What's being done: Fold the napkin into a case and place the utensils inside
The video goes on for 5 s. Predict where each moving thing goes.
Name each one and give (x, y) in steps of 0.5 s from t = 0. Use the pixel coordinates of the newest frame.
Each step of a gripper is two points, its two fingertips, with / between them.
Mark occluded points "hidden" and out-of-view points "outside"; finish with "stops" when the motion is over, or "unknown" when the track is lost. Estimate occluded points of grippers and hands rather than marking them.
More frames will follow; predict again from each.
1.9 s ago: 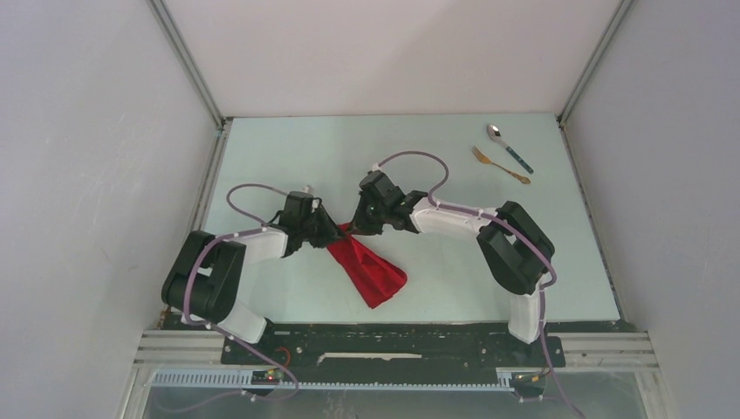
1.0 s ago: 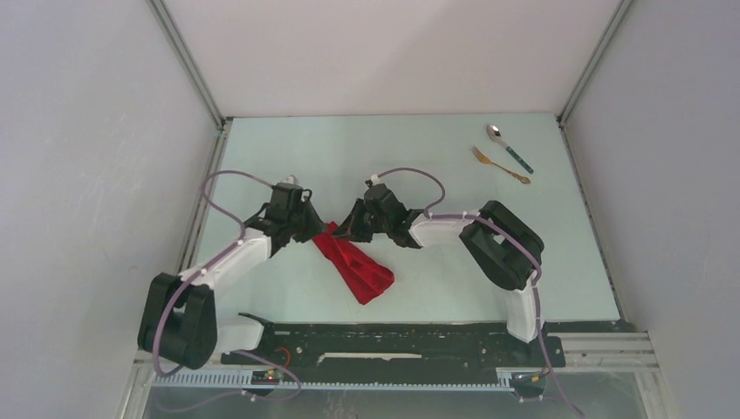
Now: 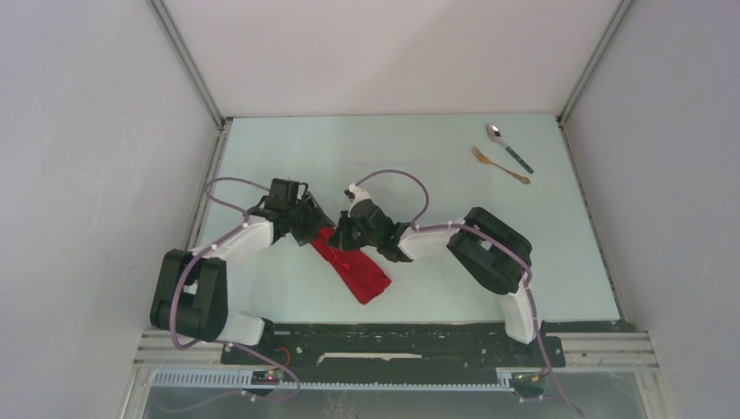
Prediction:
robot's left gripper: (319, 235)/(332, 224) (324, 241)/(333, 232) (330, 237)/(331, 236) (329, 237)/(329, 237) (329, 235)/(329, 235) (331, 235)/(331, 235) (329, 235)/(329, 235) (308, 229)/(322, 219) (320, 272)/(321, 271) (339, 273)/(339, 273) (322, 269)/(331, 262)
robot's right gripper: (329, 242)/(329, 242) (330, 242)/(330, 242) (329, 242)/(329, 242) (334, 255)/(352, 246) (356, 272)/(371, 251) (357, 277)/(368, 259) (365, 267)/(366, 266) (365, 269)/(365, 269) (363, 270)/(363, 270) (352, 270)/(352, 270) (353, 278)/(353, 278)

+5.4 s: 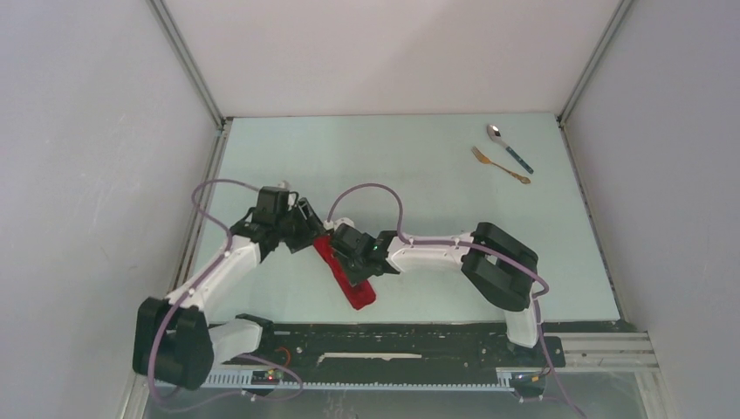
robot's left gripper: (314, 242)/(329, 232) (319, 238)/(334, 232) (328, 233)/(337, 229) (317, 245)/(333, 238) (313, 244)/(329, 237) (315, 239)/(325, 234) (321, 233)/(323, 232) stops
robot's right gripper: (351, 278)/(351, 278) (351, 278)/(351, 278) (351, 278)/(351, 278) (347, 280)/(347, 280) (347, 280)/(347, 280) (346, 281)/(346, 281) (345, 281)/(346, 281) (329, 262)/(342, 255) (323, 246)/(331, 242) stops

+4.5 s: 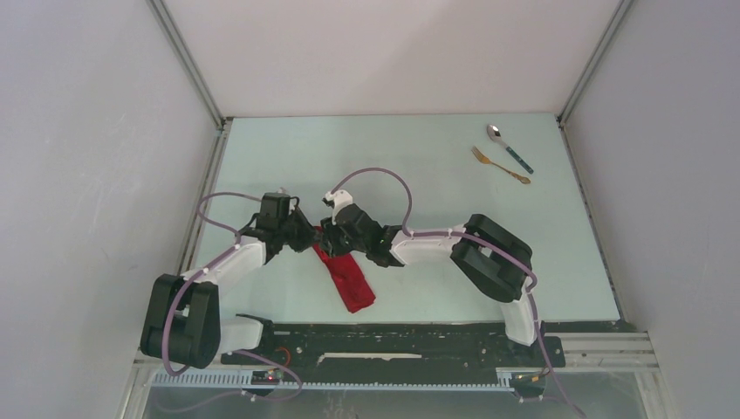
robot's left gripper: (323, 237)/(323, 237) (323, 236)/(323, 236) (322, 236)/(322, 236) (322, 237)/(322, 237) (306, 238)/(320, 227) (311, 246)/(317, 242) (316, 245)/(325, 242) (318, 245)/(327, 243) (321, 243)/(321, 243) (316, 247)/(316, 247) (313, 246)/(313, 246)

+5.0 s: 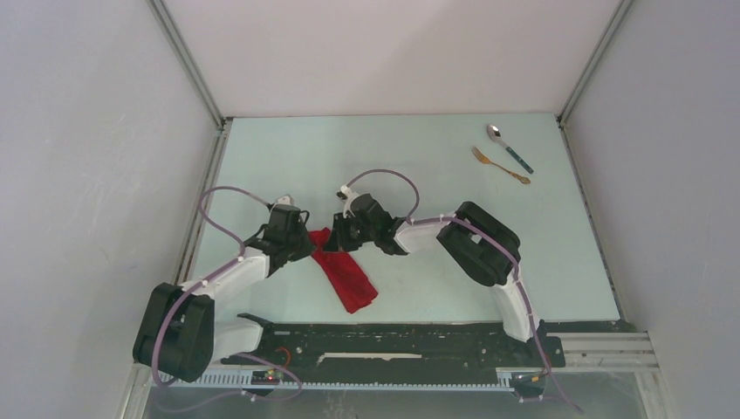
robot's right gripper: (325, 248)/(326, 248) (318, 243)/(324, 241) (315, 240)/(317, 240) (314, 247)/(315, 246) (311, 251)/(313, 250) (317, 251)/(323, 250) (314, 242)/(316, 242) (311, 247)/(311, 247) (312, 245)/(316, 245) (316, 247)/(317, 247) (300, 250)/(301, 250)

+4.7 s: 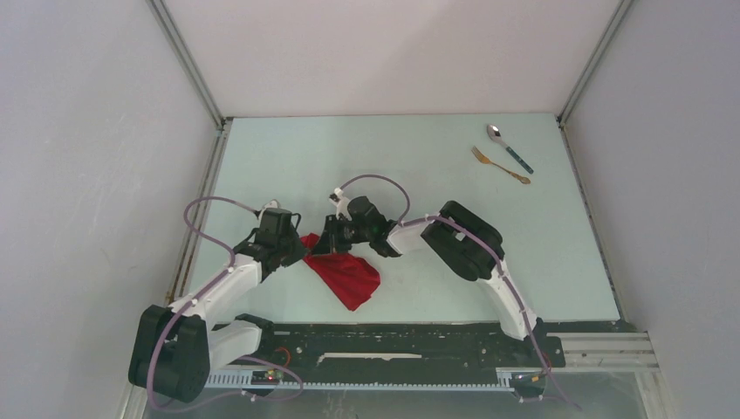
red cloth napkin: (342, 272) (335, 267) (329, 262) (326, 260) (326, 256) (329, 257) (328, 257) (320, 255) stops
robot's left gripper: (305, 251)/(305, 251) (304, 248)/(304, 248) (301, 241)/(301, 241) (278, 242)/(284, 236) (289, 246)/(292, 242) (286, 234)/(290, 229) (289, 230)/(291, 227) (290, 222)/(291, 220) (288, 219)/(291, 213) (283, 240)/(292, 230) (287, 247)/(292, 242)
robot's right gripper: (312, 253)/(313, 253) (303, 245)/(305, 245) (296, 241)/(297, 241) (296, 240)/(298, 240) (294, 237)/(296, 237) (305, 240)/(309, 239) (301, 237)/(302, 237) (289, 234)/(291, 234) (295, 237)/(301, 236) (306, 237)/(318, 229) (316, 231)/(321, 229)

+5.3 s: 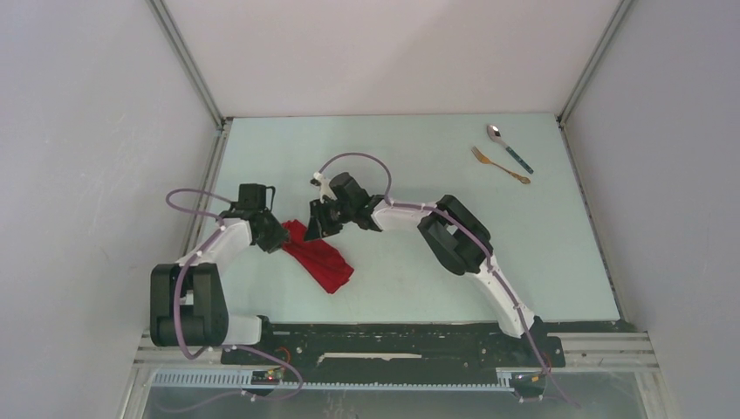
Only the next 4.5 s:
red cloth napkin: (319, 257) (318, 257) (317, 256) (336, 252) (355, 248) (347, 252) (336, 254) (333, 255) stops
robot's left gripper: (282, 245)/(287, 241) (287, 240)/(292, 236) (278, 253)/(283, 246) (311, 250)/(315, 245) (326, 261)/(332, 255) (305, 259)/(312, 253) (291, 253)/(296, 248) (284, 251)/(284, 251) (286, 252)/(286, 252) (289, 242)/(292, 240)
robot's right gripper: (305, 239)/(309, 238) (300, 240)/(303, 240) (302, 241)/(305, 240) (316, 241)/(319, 240) (330, 248)/(334, 247) (323, 251)/(327, 250) (311, 253)/(315, 252) (302, 253)/(304, 252) (293, 255)/(293, 255) (293, 250)/(294, 250)

